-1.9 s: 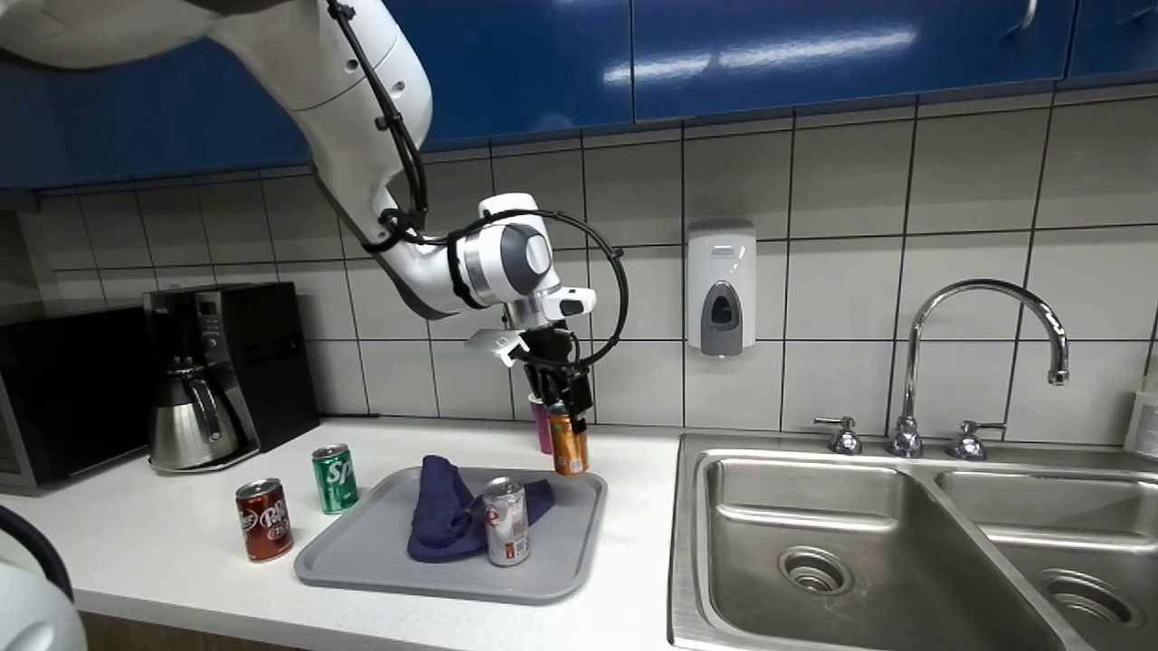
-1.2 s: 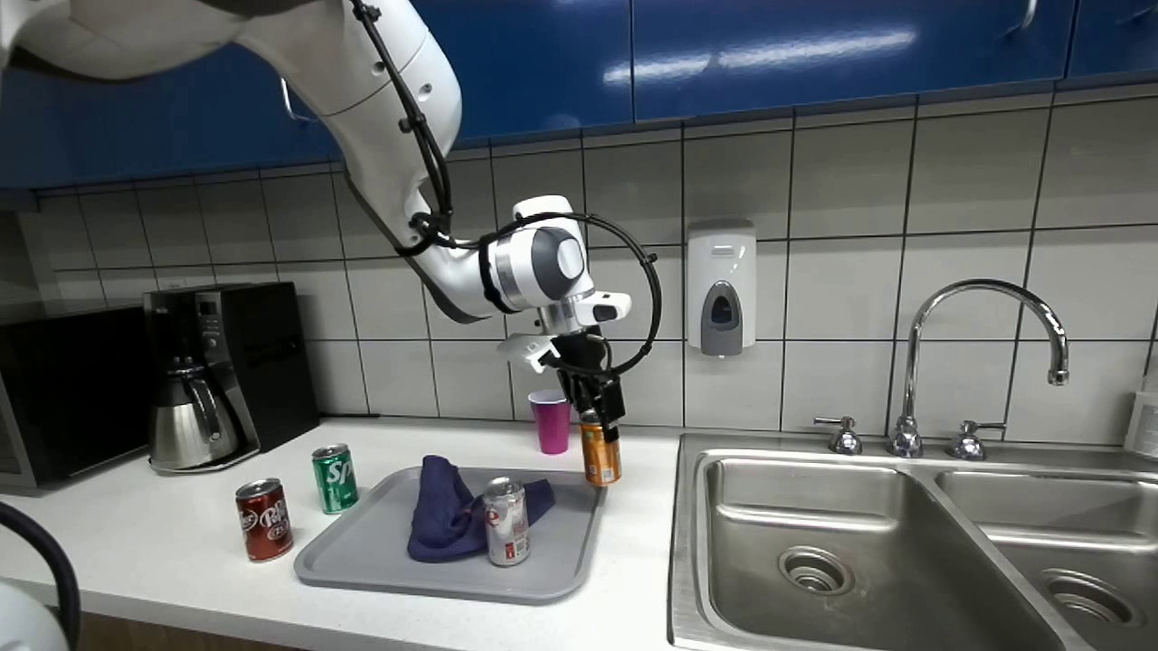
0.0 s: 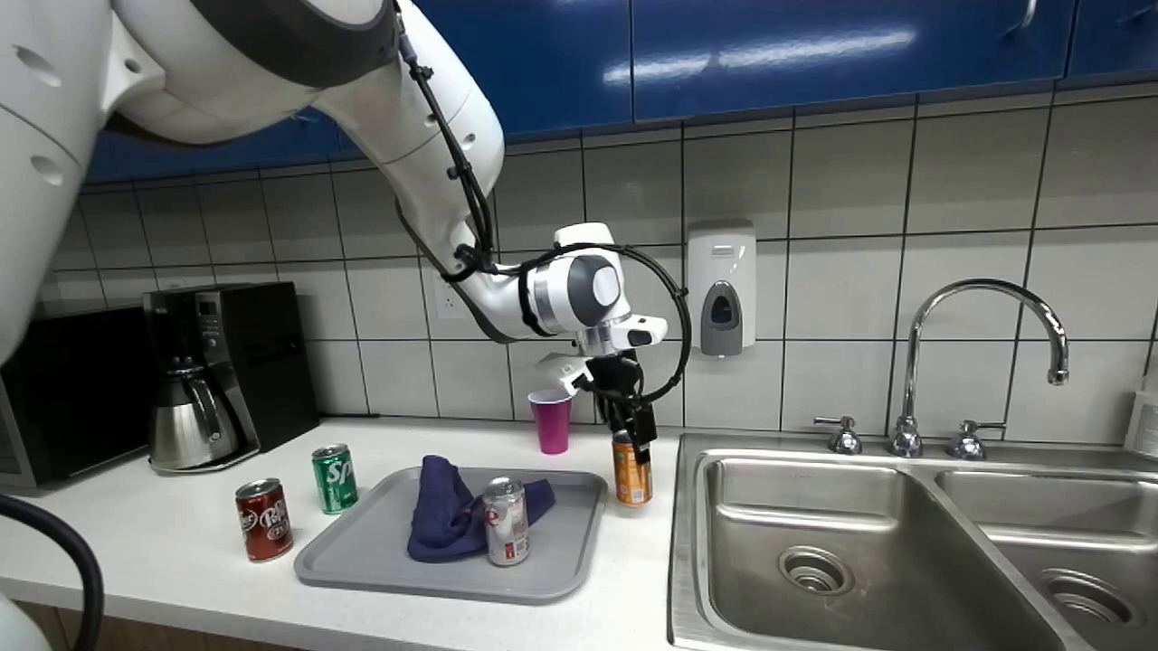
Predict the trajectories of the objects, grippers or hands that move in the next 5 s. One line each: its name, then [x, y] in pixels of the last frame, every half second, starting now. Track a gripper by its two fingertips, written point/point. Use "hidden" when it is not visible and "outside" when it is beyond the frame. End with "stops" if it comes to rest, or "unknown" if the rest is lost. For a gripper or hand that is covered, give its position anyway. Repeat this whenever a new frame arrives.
gripper: [645, 464]/[624, 452] [649, 471]/[629, 459] [655, 464]/[625, 447] [654, 454]/[625, 438] [636, 443]/[606, 427] [598, 444]/[569, 428] [567, 454]/[537, 437] [551, 472]/[522, 454] [540, 488]/[510, 469] [528, 505]/[498, 485] [522, 512]/[492, 491]

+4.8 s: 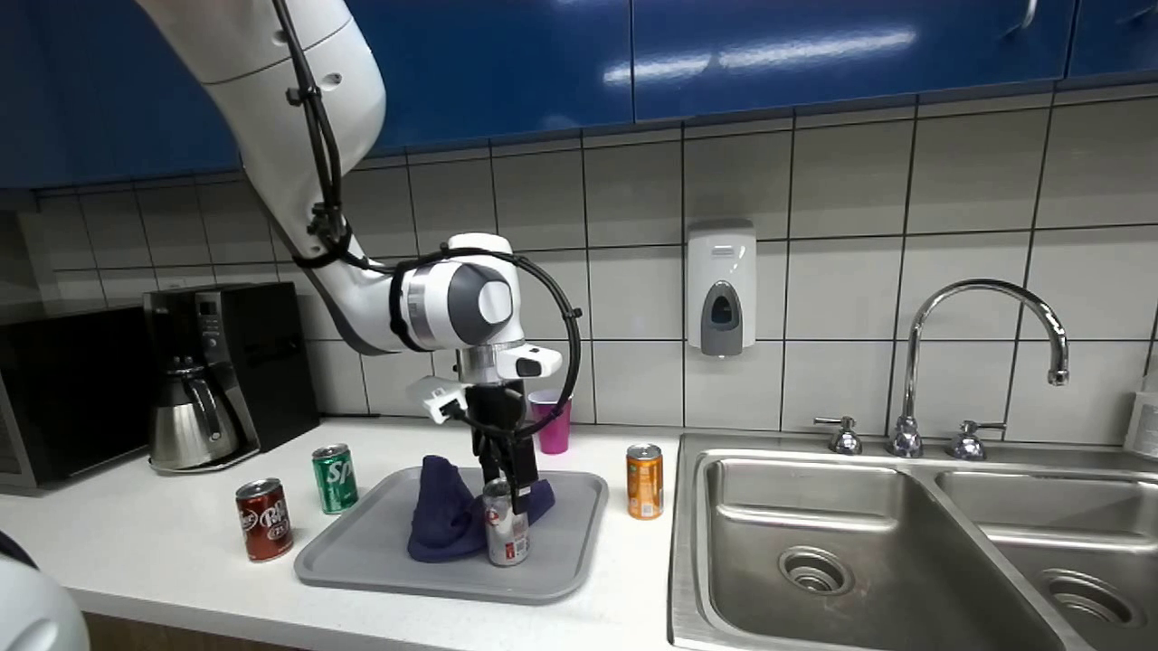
silver Diet Coke can: [505, 521] [508, 523] [512, 526] [512, 498] [518, 481] [545, 484] [575, 494] [602, 505] [619, 519] [628, 532] [635, 544]
gripper: [523, 511]/[493, 490] [522, 514]/[495, 495] [520, 514]/[500, 500] [521, 491]/[501, 477] [526, 472]/[506, 457] [551, 477]/[532, 460] [583, 486]/[564, 466] [609, 500]/[590, 478] [625, 513]/[606, 489] [634, 527]/[615, 503] [642, 535]/[623, 511]

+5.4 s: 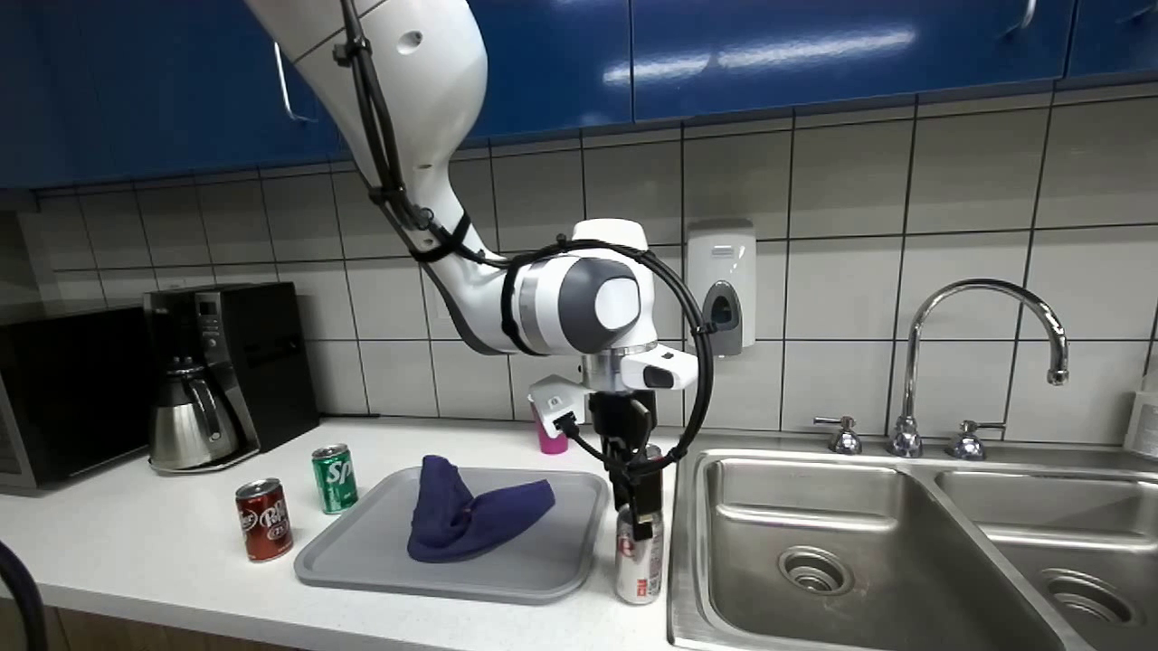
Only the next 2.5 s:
gripper: [645, 539]/[624, 513] [652, 529]/[623, 495] [647, 520]/[619, 486] [619, 503]/[590, 472] [562, 488]/[531, 461] [498, 478]/[465, 453]

